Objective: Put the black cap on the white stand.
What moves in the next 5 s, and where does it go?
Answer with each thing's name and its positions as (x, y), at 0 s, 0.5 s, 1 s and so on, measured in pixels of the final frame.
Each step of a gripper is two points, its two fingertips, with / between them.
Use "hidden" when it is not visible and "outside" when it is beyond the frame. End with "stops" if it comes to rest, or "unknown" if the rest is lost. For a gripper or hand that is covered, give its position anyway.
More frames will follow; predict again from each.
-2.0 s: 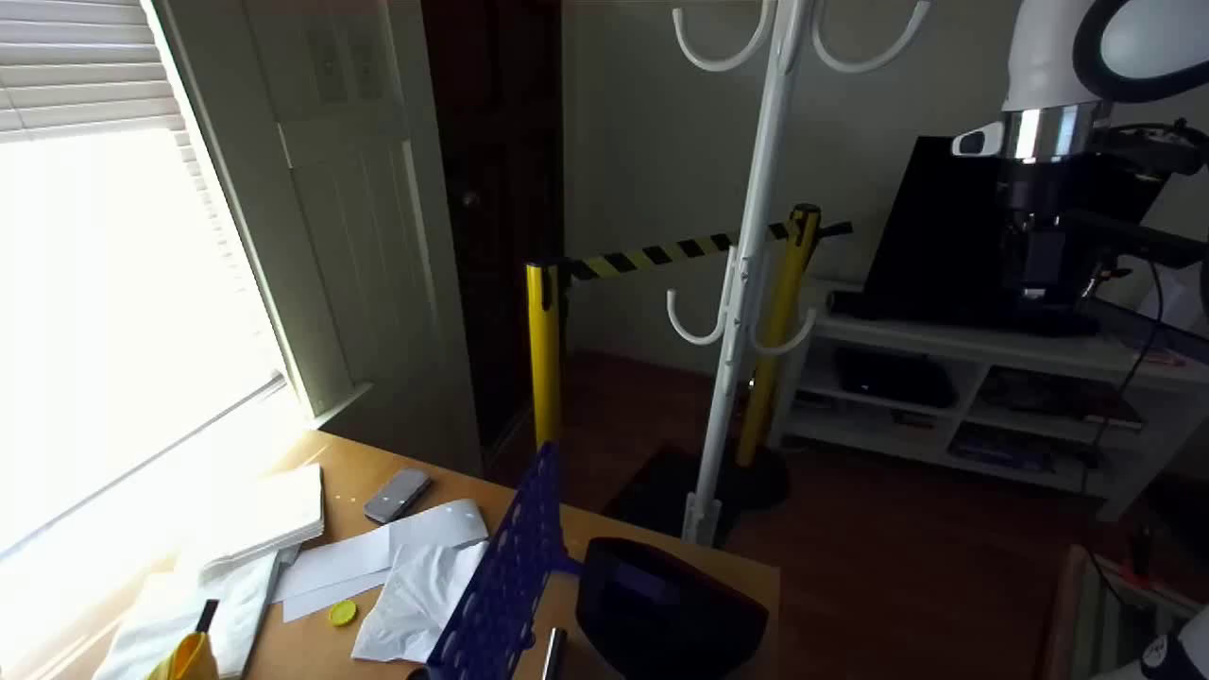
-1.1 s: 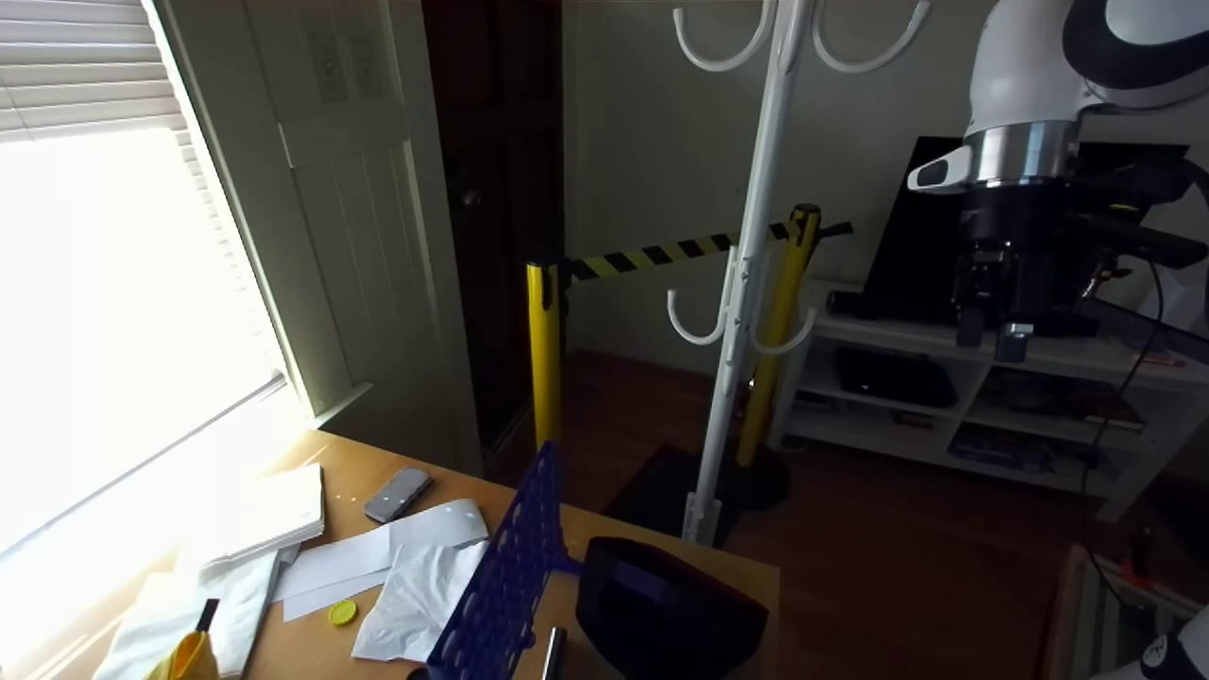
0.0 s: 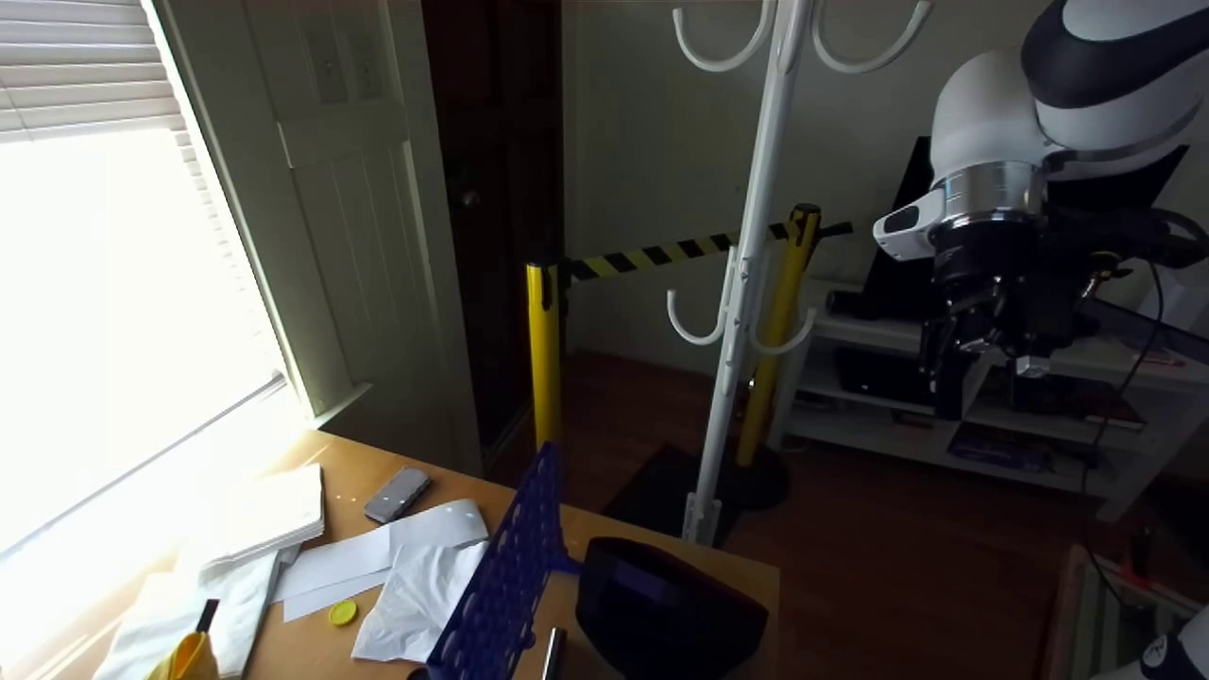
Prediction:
gripper: (951, 417)/(1017, 409) (854, 509)/(918, 502) (755, 543)/(775, 562) (744, 541)/(759, 559) (712, 546)/(717, 569) (672, 561)/(671, 588) (650, 564)/(647, 584) (650, 572)/(647, 586) (648, 576)/(647, 579) (650, 578)/(648, 582) (638, 565)/(637, 566)

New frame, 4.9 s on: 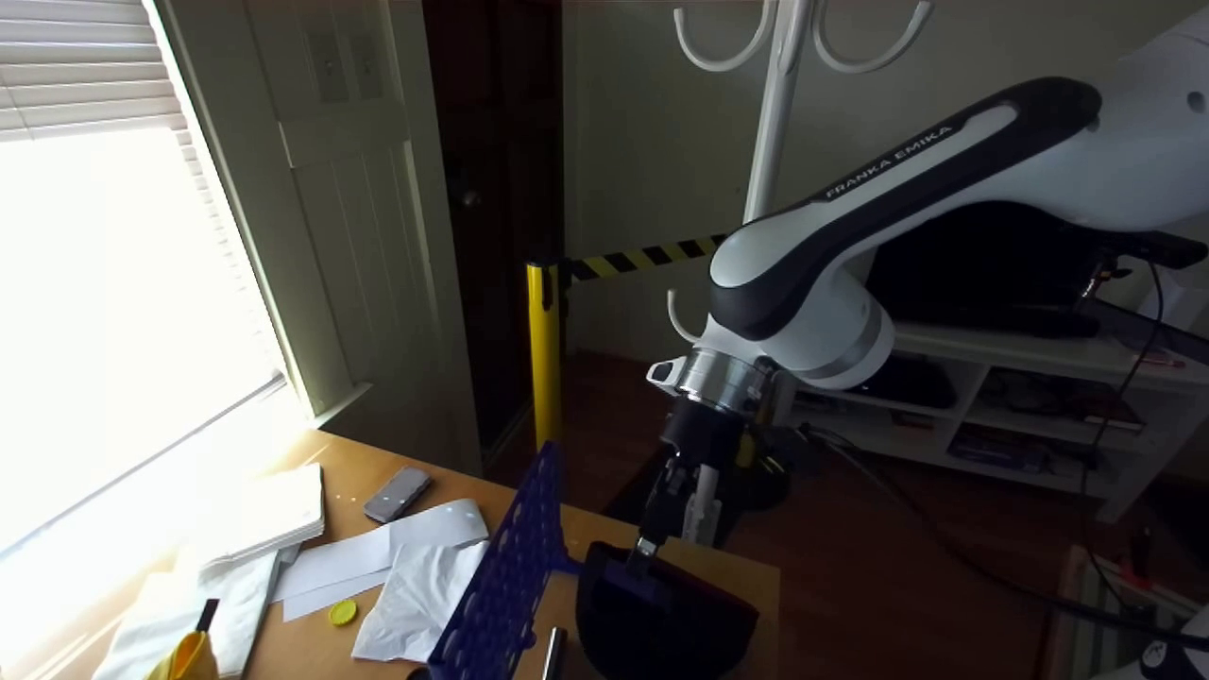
black cap: (663, 620) (690, 518) (723, 454) (751, 430) (750, 430) (741, 425) (727, 421) (729, 425) (735, 425) (730, 432) (725, 439)
gripper: (638, 574)/(638, 575) (673, 444)/(673, 444) (745, 370)/(746, 369) (770, 356)/(770, 355) (767, 365)/(767, 364) (757, 355)/(757, 354) (743, 356)/(743, 356) (743, 361)/(743, 360) (751, 358)/(751, 358) (752, 373)/(751, 368) (760, 337)/(760, 320)

